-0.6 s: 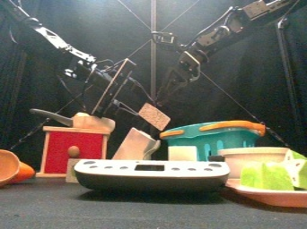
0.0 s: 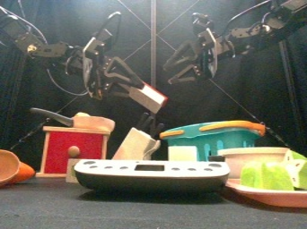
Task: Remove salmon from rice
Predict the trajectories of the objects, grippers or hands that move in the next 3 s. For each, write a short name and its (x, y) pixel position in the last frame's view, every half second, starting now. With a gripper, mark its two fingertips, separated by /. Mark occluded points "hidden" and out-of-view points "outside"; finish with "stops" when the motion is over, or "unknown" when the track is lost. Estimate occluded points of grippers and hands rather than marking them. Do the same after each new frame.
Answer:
white toy rice block: (147, 98) (144, 78) (144, 73) (144, 73) (143, 74) (142, 78) (141, 81)
red toy salmon slice: (152, 95) (148, 72) (148, 65) (148, 66) (147, 68) (146, 71) (145, 74)
robot's left gripper: (140, 83)/(139, 70) (137, 68)/(132, 56) (137, 68)/(132, 56) (137, 68)/(132, 56) (136, 68)/(131, 56) (136, 67)/(130, 57) (135, 70)/(129, 60)
robot's right gripper: (166, 52)/(169, 68) (163, 50)/(164, 68) (155, 56)/(157, 72) (154, 56)/(156, 73) (154, 58)/(156, 72) (149, 62)/(151, 75) (149, 66)/(151, 76)

